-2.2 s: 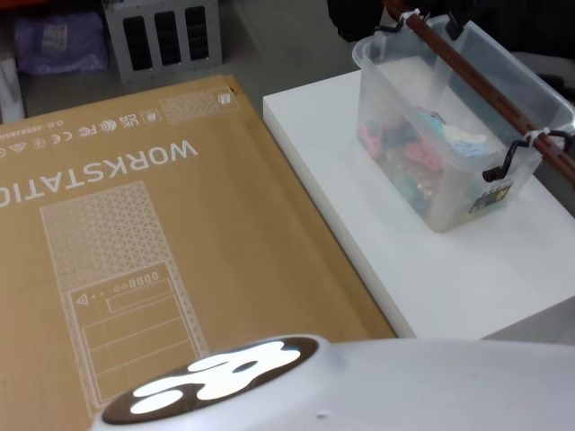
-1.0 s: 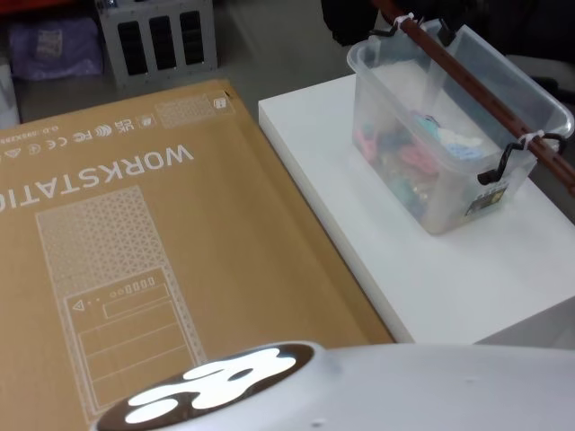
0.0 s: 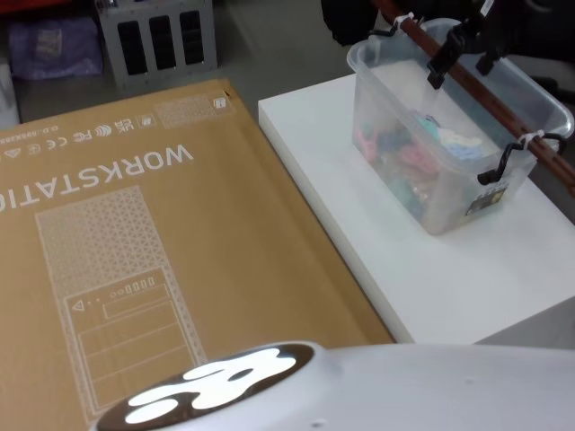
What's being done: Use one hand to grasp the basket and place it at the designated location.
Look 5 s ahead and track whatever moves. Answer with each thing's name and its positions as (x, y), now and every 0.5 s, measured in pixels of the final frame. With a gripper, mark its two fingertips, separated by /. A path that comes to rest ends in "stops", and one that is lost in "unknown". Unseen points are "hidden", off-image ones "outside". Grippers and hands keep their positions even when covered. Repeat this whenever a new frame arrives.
clear plastic basket with brown handle: (455, 125) (455, 125) (455, 125) (454, 112) (454, 99) (454, 86) (443, 70) (433, 53) (401, 55) (346, 71) (309, 88)
robot's right gripper: (472, 101)/(439, 58) (472, 109)/(438, 68) (466, 102)/(444, 74) (463, 90)/(454, 79) (462, 81)/(454, 71) (466, 55)/(458, 43) (466, 29)/(458, 16) (443, 13)/(434, 1) (409, 11)/outside (357, 25)/(342, 14) (321, 46)/(304, 37)

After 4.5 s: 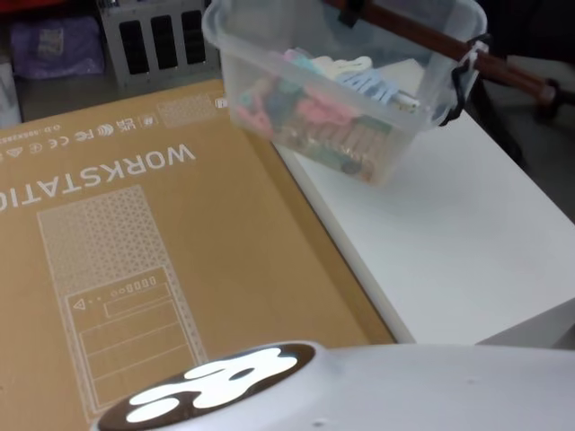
clear plastic basket with brown handle: (346, 71) (309, 88) (281, 122) (263, 172) (245, 213) (227, 249) (208, 269) (199, 277) (196, 282) stops
robot's right gripper: (357, 25)/(342, 14) (321, 46)/(304, 37) (290, 99)/(271, 95) (276, 145)/(257, 144) (259, 182)/(241, 184) (243, 223)/(225, 226) (225, 247)/(207, 250) (213, 254)/(194, 257) (213, 258)/(195, 261) stops

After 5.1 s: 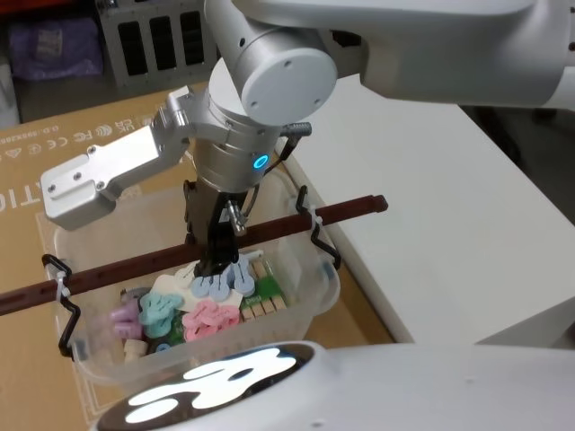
clear plastic basket with brown handle: (194, 281) (193, 280) (193, 280) (193, 280) (193, 280) (193, 280) (193, 280) (193, 280) (192, 275) (193, 271) (196, 257)
robot's right gripper: (214, 259)/(191, 263) (228, 253)/(171, 261) (234, 229)/(161, 236) (239, 206)/(164, 207) (247, 201)/(172, 202) (239, 220)/(165, 226) (233, 235)/(161, 244) (232, 238)/(165, 246) (216, 239)/(180, 243) (208, 239)/(190, 240) (210, 226)/(192, 227)

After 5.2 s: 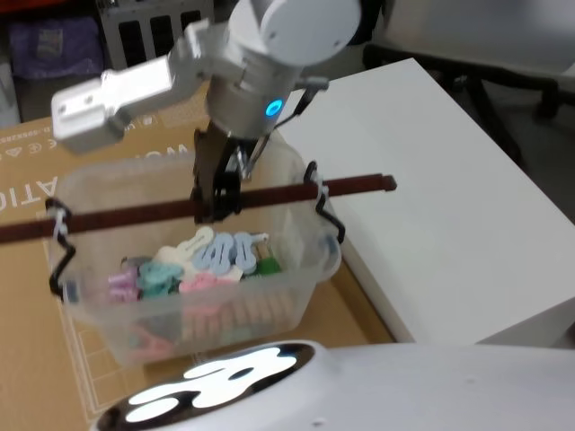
clear plastic basket with brown handle: (198, 249) (218, 186) (262, 110) (322, 77) (373, 76) (425, 75) (448, 84) (440, 101) (438, 108) stops
robot's right gripper: (213, 214)/(195, 215) (234, 153)/(215, 150) (278, 74)/(260, 66) (333, 29)/(318, 18) (388, 11)/outside (438, 26)/(428, 14) (457, 43)/(450, 31) (451, 61)/(444, 49) (448, 66)/(441, 54) (444, 70)/(436, 58) (443, 76)/(436, 65)

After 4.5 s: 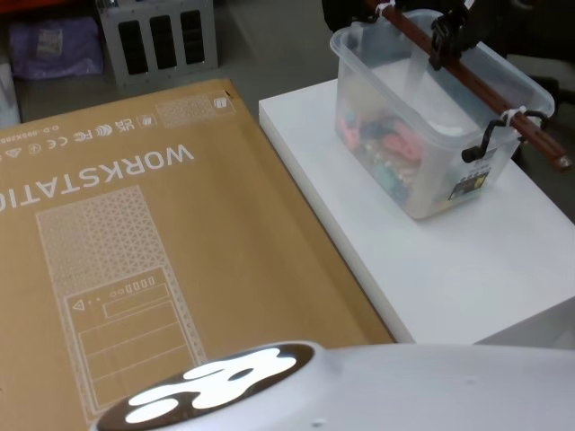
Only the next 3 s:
robot's right gripper: (444, 70)/(436, 58) (443, 76)/(436, 65) (446, 78)/(438, 65) (455, 74)/(435, 39) (468, 61)/(440, 11) (474, 39)/outside (474, 40)/outside

